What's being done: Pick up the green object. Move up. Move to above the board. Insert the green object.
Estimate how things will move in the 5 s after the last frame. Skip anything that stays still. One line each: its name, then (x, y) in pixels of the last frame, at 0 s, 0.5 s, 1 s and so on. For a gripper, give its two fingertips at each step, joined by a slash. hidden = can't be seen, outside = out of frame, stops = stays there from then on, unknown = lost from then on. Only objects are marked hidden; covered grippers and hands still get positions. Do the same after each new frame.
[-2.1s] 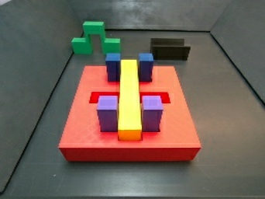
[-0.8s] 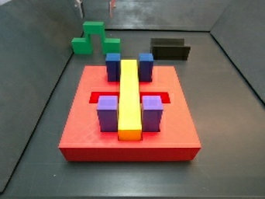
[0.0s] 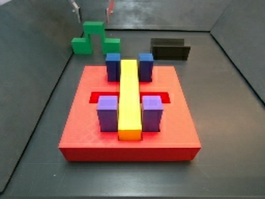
green arch-shaped block: (96, 39) (96, 39) (96, 39) (95, 39) (94, 38) (94, 37) (94, 34) (92, 16) hidden hidden hidden
gripper: (107, 23)/(81, 22) (105, 30)/(80, 29) (105, 33)/(80, 31) (100, 33)/(85, 32) (99, 33)/(88, 32) (99, 32)/(88, 31) (99, 30)/(87, 30) (96, 13)/(84, 13) outside outside outside

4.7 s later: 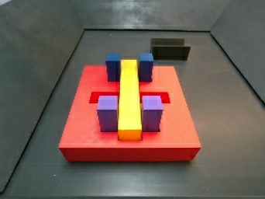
green arch-shaped block: hidden hidden (126, 0) (130, 23) (134, 47) (136, 62) (135, 65) (132, 66) (130, 68) (131, 70) (133, 73)
gripper: outside outside outside (144, 0)/outside (147, 41)/(124, 42) (147, 51)/(125, 51) (145, 56)/(124, 56) (139, 57)/(117, 57) (140, 59)/(119, 59) (143, 63)/(123, 63) (143, 65)/(123, 65)

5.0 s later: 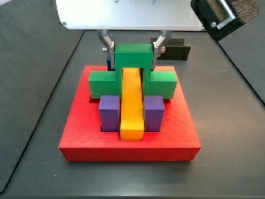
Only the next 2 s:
green arch-shaped block: (133, 73) (130, 75) (129, 76) (129, 82) (130, 87)
gripper: (143, 65)/(123, 65) (140, 67)/(120, 67) (139, 68)/(119, 68) (140, 73)/(120, 73) (139, 85)/(120, 84)

